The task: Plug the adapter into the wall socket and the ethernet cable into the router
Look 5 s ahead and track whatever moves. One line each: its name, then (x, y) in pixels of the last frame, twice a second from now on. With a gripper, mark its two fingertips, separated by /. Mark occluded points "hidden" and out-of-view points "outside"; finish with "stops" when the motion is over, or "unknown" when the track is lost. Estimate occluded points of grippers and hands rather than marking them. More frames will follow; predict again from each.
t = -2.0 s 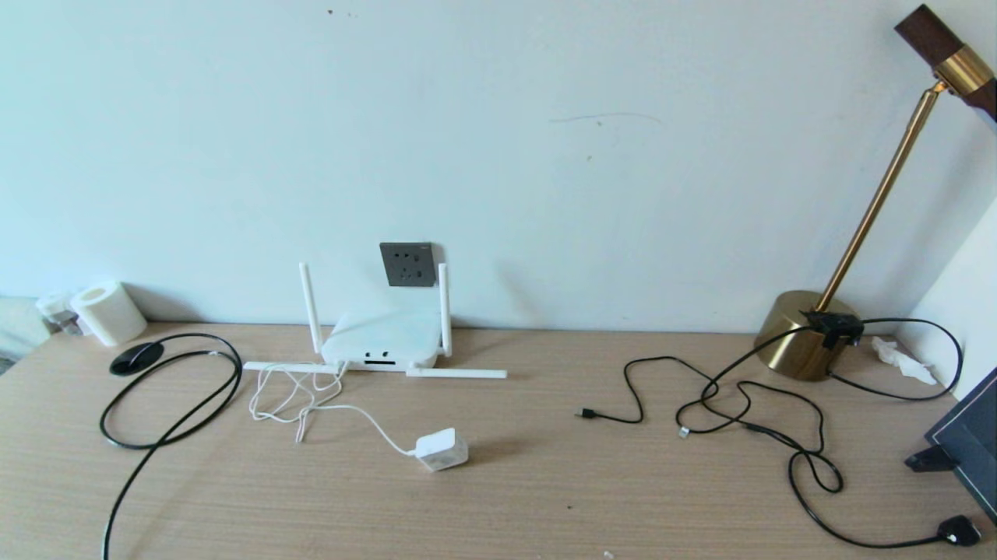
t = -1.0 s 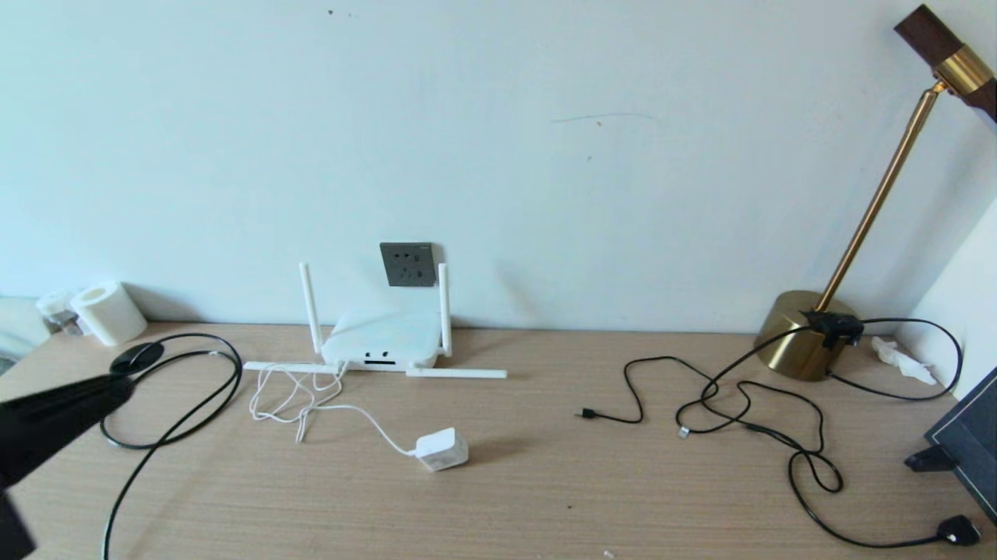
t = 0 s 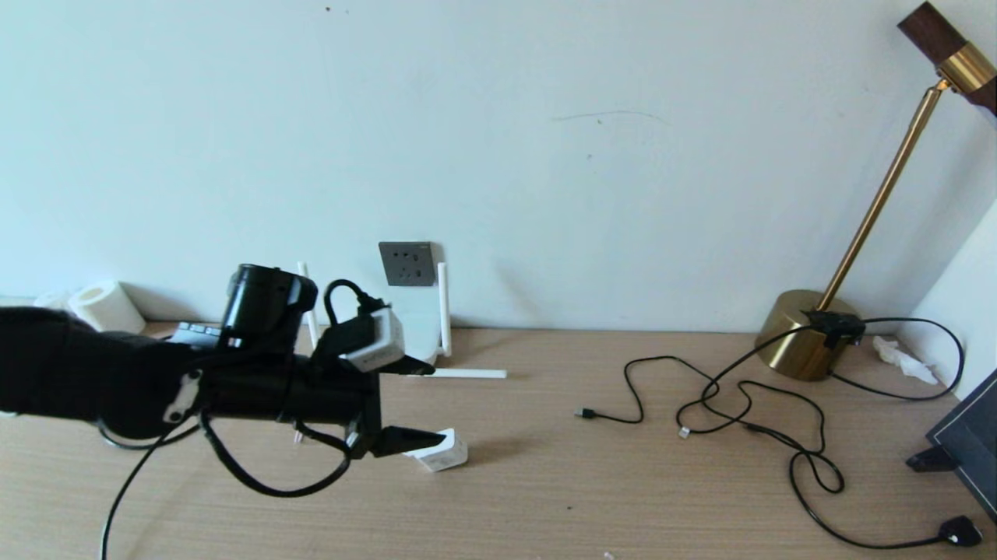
white power adapter: (441, 450) (441, 450) (441, 450) (441, 450) (441, 450) (441, 450) (441, 450) (441, 450) (441, 440) (434, 445) (387, 437)
robot's left gripper: (436, 364)/(447, 431) (429, 394)/(425, 475) (434, 394)/(425, 472) (446, 403)/(446, 475) (452, 407)/(452, 478) (453, 403)/(456, 472) (454, 405)/(457, 472) (454, 404)/(457, 470) (457, 422)/(458, 443) (449, 428)/(450, 447) (378, 400)/(384, 415)

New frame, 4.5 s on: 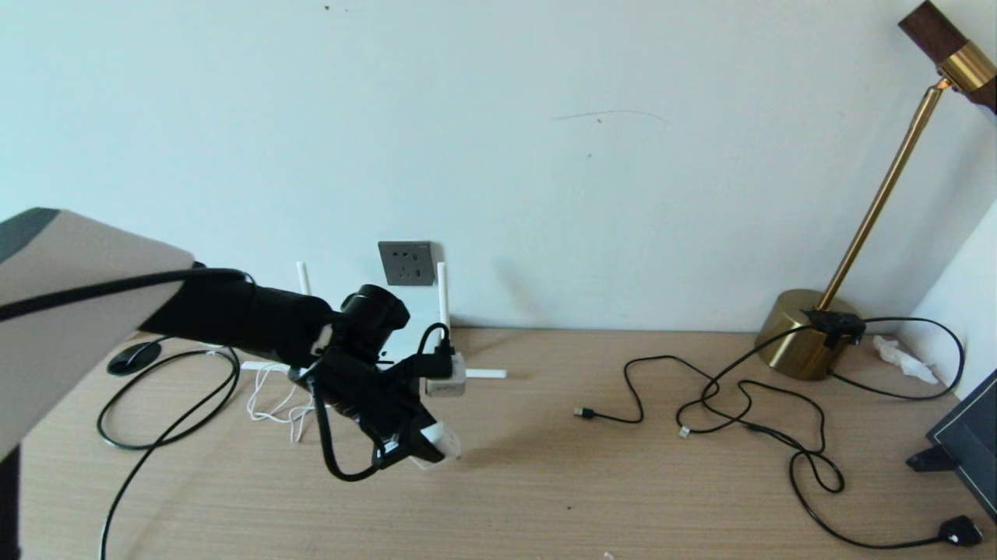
white power adapter: (433, 445) (383, 437) (334, 429) (317, 401) (351, 346) (367, 313) (376, 293) (381, 279) (385, 278) stops
robot's left gripper: (447, 428)/(448, 448) (368, 400)/(375, 414) (276, 432)/(286, 429) (316, 383)/(334, 384) (351, 329)/(370, 331) (377, 295)/(395, 297) (386, 279)/(404, 281) (390, 265)/(407, 266) stops

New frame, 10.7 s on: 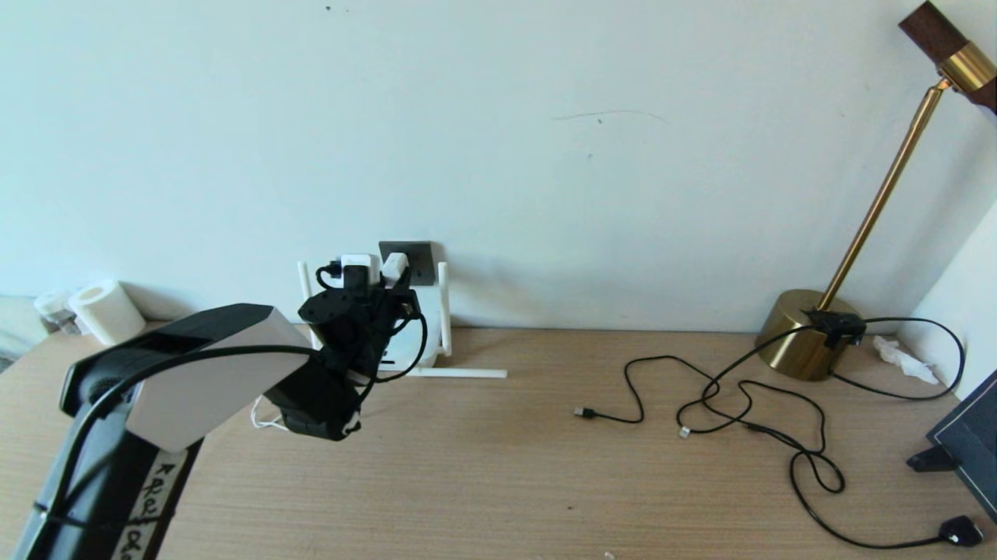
robot's left gripper: (402, 258)/(418, 260) (402, 259)/(418, 260) (401, 254)/(417, 255) (401, 254)/(417, 255) (400, 254)/(417, 255) (400, 254)/(416, 255) (399, 253)/(415, 253) (392, 249)/(419, 250) (380, 244)/(428, 246) (371, 253)/(430, 257) (339, 236)/(394, 241)

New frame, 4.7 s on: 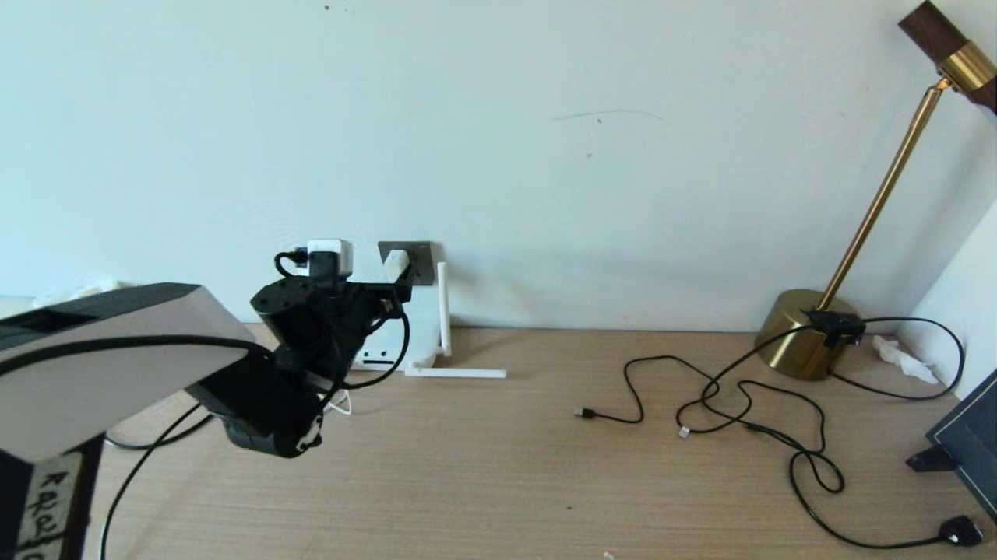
robot's left gripper: (359, 251)/(423, 256) (316, 225)/(357, 232) (263, 330)/(265, 332) outside (237, 513)/outside (258, 533)/outside outside outside outside outside outside

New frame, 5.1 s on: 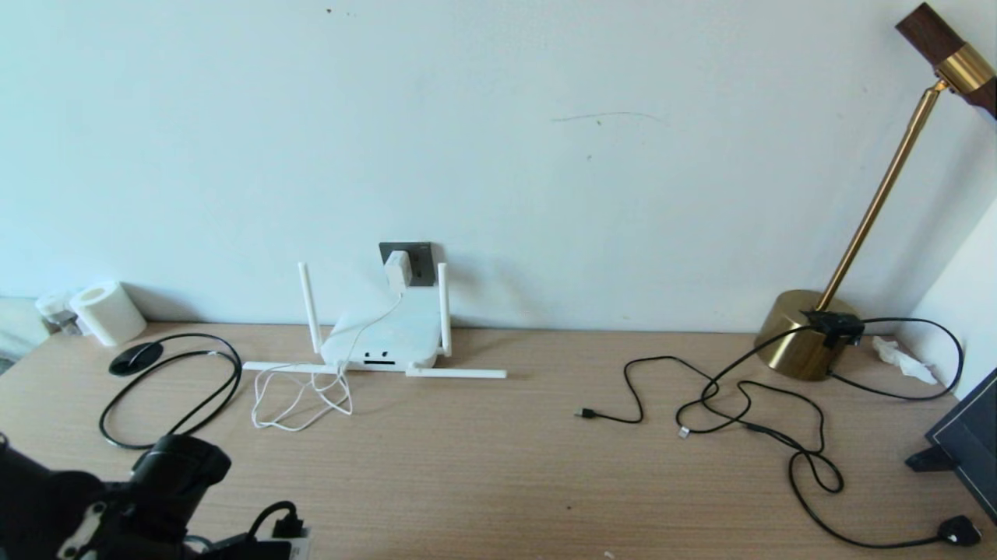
black ethernet cable: (165, 423) (195, 407) (241, 368) (276, 348) hidden hidden hidden hidden hidden hidden hidden
robot's left gripper: outside (299, 534)/(298, 538) (412, 331)/(412, 334) (522, 264)/(523, 267) (565, 258)/(566, 261) (597, 312)/(597, 316) (642, 344)/(643, 348) (635, 352)/(635, 356) (662, 339)/(663, 343) (708, 352)/(708, 357) (735, 370)/(736, 375)
robot's right gripper: outside outside outside outside outside outside (987, 505)/(954, 493) (887, 392)/(860, 396) (783, 388)/(771, 393) (769, 393)/(758, 398) (765, 400)/(755, 404)

